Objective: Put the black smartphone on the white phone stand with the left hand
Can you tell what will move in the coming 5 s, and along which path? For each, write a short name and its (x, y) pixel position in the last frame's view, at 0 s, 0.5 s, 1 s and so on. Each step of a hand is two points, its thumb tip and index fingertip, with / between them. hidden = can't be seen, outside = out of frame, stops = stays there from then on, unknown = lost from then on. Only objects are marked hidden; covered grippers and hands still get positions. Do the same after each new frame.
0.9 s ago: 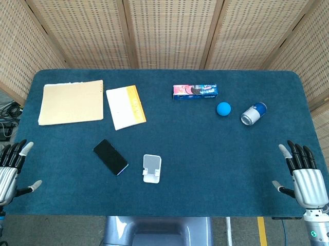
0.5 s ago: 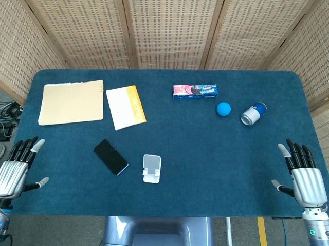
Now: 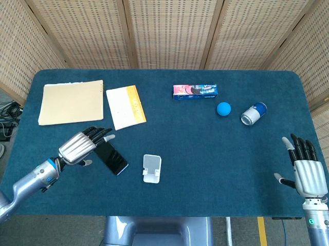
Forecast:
black smartphone: (111, 157) (111, 157) (111, 157) (110, 157) (109, 158) (108, 156) (109, 146) (129, 135) (148, 138) (150, 147) (150, 153)
left robot hand: (91, 162)/(114, 136) (96, 167)/(119, 149) (100, 168)/(122, 152) (102, 168)/(123, 154) (102, 168)/(122, 155) (102, 166)/(120, 153) (102, 158)/(122, 146) (120, 146)/(143, 147) (137, 149)/(161, 156) (138, 151)/(162, 160) (139, 156)/(162, 160)
right robot hand: (275, 174)/(283, 137) (285, 172)/(297, 136) (285, 172)/(297, 136) (286, 172)/(298, 137) (285, 173)/(297, 137) (284, 173)/(295, 137) (283, 173)/(295, 138) (284, 174)/(295, 138) (284, 174)/(295, 138) (283, 175)/(294, 138) (285, 175)/(297, 138)

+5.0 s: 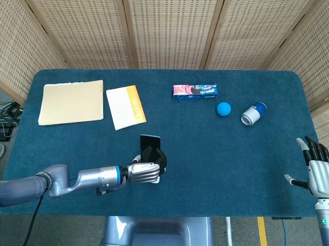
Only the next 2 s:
left robot hand: (139, 156)/(162, 160) (140, 158)/(162, 163) (139, 161)/(168, 174) (129, 155)/(168, 167) (78, 153)/(85, 118)
right robot hand: (285, 175)/(297, 138) (284, 176)/(297, 139) (284, 176)/(296, 139) (283, 177)/(294, 140) (281, 178)/(291, 141)

